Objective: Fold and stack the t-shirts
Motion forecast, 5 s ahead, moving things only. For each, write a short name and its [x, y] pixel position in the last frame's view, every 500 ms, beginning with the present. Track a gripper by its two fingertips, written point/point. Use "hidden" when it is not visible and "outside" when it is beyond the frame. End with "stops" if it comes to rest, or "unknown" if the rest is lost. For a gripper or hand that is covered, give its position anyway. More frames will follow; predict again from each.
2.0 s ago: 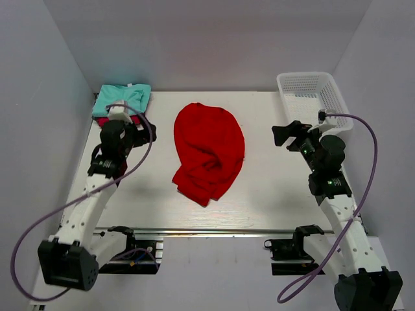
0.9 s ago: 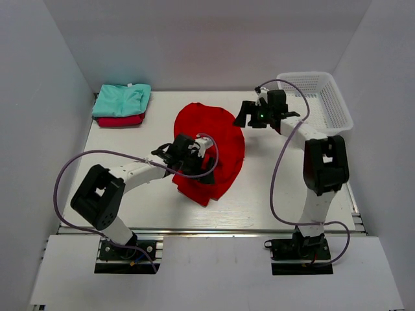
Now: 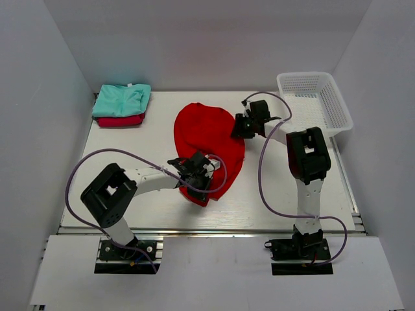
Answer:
red t-shirt: [208, 151] [218, 150] [224, 137] [240, 140] [287, 164] [289, 170] [282, 170] [277, 170] [269, 169] [224, 170] [222, 170]
robot's left gripper: [205, 200]/[206, 201] [189, 169]/[189, 169] [139, 132]/[139, 132] [85, 126]/[85, 126] [126, 122]/[126, 122] [152, 147]/[173, 145] [181, 148]/[201, 152] [232, 166]/[245, 175] [235, 167]/[235, 167] [181, 164]/[181, 164] [178, 164]/[178, 164]
robot's right gripper: [231, 136]/[236, 136] [238, 124]/[238, 124] [267, 104]/[267, 104] [305, 97]/[305, 97] [274, 118]/[274, 118] [234, 150]/[236, 150] [233, 141]/[250, 142] [281, 151]/[300, 159] [282, 148]/[302, 156] [264, 150]/[283, 152] [242, 155]/[258, 153]

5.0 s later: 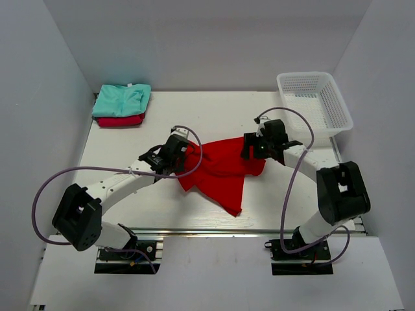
red t-shirt: [222, 170] [219, 168] [230, 125] [227, 119] [231, 140] [217, 162] [202, 176] [201, 168] [202, 164] stops
robot's left gripper: [178, 164]/[178, 164] [177, 158]/[177, 158] [163, 117]/[163, 117] [124, 96]/[124, 96] [98, 98]/[98, 98] [147, 108]/[147, 108] [161, 133]/[161, 133] [161, 123]/[161, 123] [150, 120]/[168, 118] [159, 149]/[178, 148] [157, 168]/[175, 163]
robot's right gripper: [242, 155]/[256, 153] [249, 147]/[249, 147] [292, 82]/[292, 82] [351, 53]/[351, 53] [392, 63]/[392, 63] [287, 79]/[287, 79] [255, 112]/[255, 112] [248, 106]/[248, 106] [237, 100]/[254, 97] [231, 145]/[247, 143] [225, 169]/[239, 167]

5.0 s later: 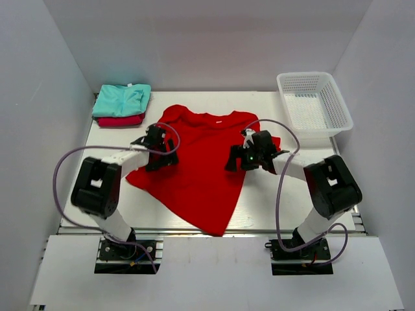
red t-shirt: [201, 163] [204, 156] stops
robot's left gripper: [157, 168]/[175, 163] [178, 125]/[194, 124] [173, 113]/[191, 114] [157, 172]/[175, 169] [158, 178]/[176, 173] [157, 176]/[174, 171] [156, 173]/[174, 168] [151, 177]/[169, 172] [150, 181]/[169, 175] [151, 182]/[169, 176] [155, 182]/[173, 177]
robot's right gripper: [225, 169]/[239, 167] [213, 207]/[225, 200] [211, 169]/[227, 162] [247, 173]/[266, 173] [261, 184]/[277, 184] [279, 185]/[297, 189] [240, 190]/[253, 187] [248, 205]/[260, 203] [243, 206]/[243, 206] [229, 203]/[243, 201] [249, 210]/[259, 209]

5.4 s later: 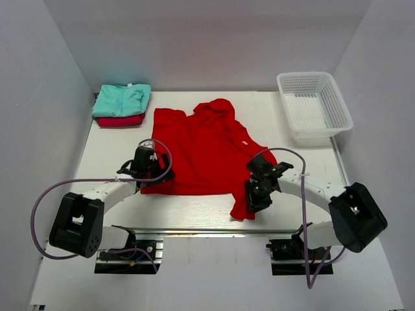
red t-shirt: [205, 155] [205, 155] [209, 157] [210, 160] [210, 160] [210, 160] [211, 159] stops
robot's left gripper: [157, 180]/[174, 175] [156, 179]/[173, 174] [154, 176]/[171, 169] [153, 178]/[171, 172] [157, 159]/[175, 154] [161, 160]/[178, 156] [160, 160]/[178, 156] [159, 161]/[177, 157] [159, 161]/[177, 157] [158, 163]/[175, 158] [157, 164]/[175, 159]
robot's right gripper: [247, 212]/[253, 211] [256, 211]/[256, 211] [274, 214]/[274, 214] [270, 214]/[293, 217] [242, 163]/[262, 162] [239, 129]/[255, 127] [240, 130]/[244, 129] [252, 126]/[252, 126] [262, 120]/[263, 120] [263, 109]/[266, 109] [259, 129]/[264, 126]

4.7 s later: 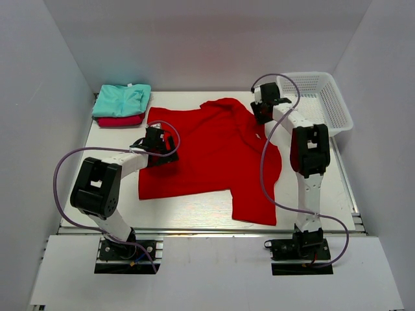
robot's left gripper: [157, 163]/[175, 159] [156, 164]/[174, 160] [152, 166]/[171, 161] [152, 165]/[170, 162] [152, 165]/[170, 162] [152, 165]/[170, 162] [151, 166]/[169, 162] [152, 165]/[170, 162] [155, 151]/[173, 147] [157, 137]/[175, 133] [161, 128]/[178, 123]
robot's right gripper: [259, 122]/[265, 120] [263, 124]/[263, 124] [272, 117]/[272, 117] [255, 127]/[260, 125] [255, 127]/[260, 125] [256, 124]/[256, 124] [273, 113]/[273, 113] [271, 120]/[272, 119] [249, 108]/[268, 104] [242, 173]/[259, 174] [247, 187]/[264, 191]

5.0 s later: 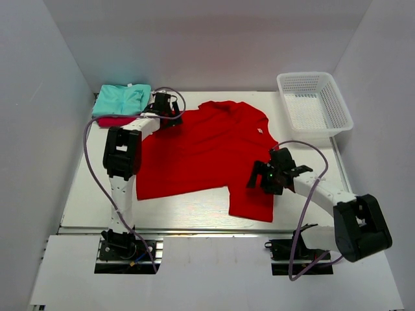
red t-shirt: [209, 154] [211, 154] [211, 154] [211, 154] [211, 154] [211, 153] [211, 152] [211, 152] [211, 148] [210, 143] [209, 139]
robot's left gripper: [161, 127]/[178, 123] [166, 122]/[182, 120] [152, 129]/[171, 124] [133, 204]/[149, 192] [141, 189]/[142, 189] [146, 186]/[146, 186] [147, 183]/[147, 183] [147, 182]/[147, 182] [148, 172]/[148, 172] [146, 161]/[146, 161] [139, 147]/[139, 147]
robot's right gripper: [247, 187]/[265, 192] [254, 192]/[273, 197] [251, 171]/[270, 173] [255, 212]/[274, 217] [253, 220]/[271, 226] [256, 215]/[259, 216] [256, 206]/[256, 206] [263, 201]/[263, 201] [261, 185]/[261, 185] [268, 150]/[268, 150] [275, 130]/[275, 130]

